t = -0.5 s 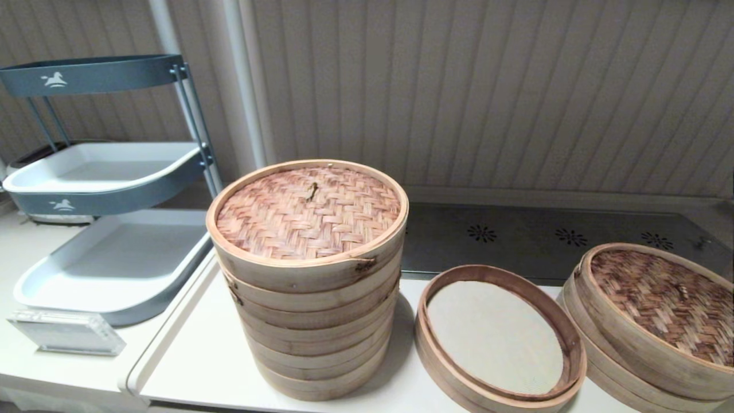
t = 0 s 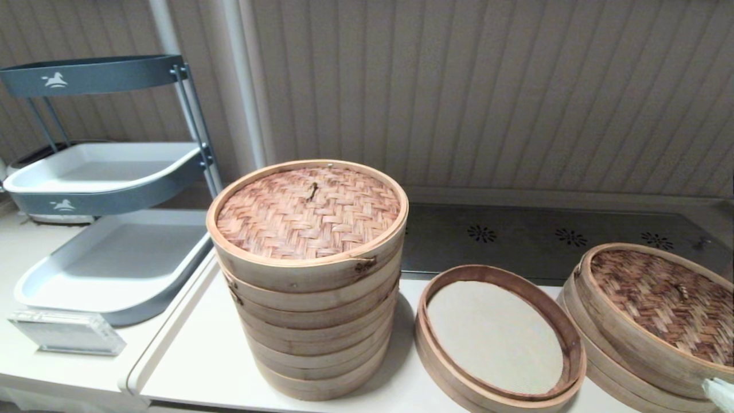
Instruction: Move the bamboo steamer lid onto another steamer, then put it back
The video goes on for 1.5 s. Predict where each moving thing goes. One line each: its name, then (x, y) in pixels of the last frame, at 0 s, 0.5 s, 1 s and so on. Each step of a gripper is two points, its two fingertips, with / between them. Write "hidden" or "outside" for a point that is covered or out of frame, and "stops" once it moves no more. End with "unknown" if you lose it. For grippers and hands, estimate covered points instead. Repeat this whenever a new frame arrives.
robot's right gripper: (708, 383)/(710, 383) outside outside outside

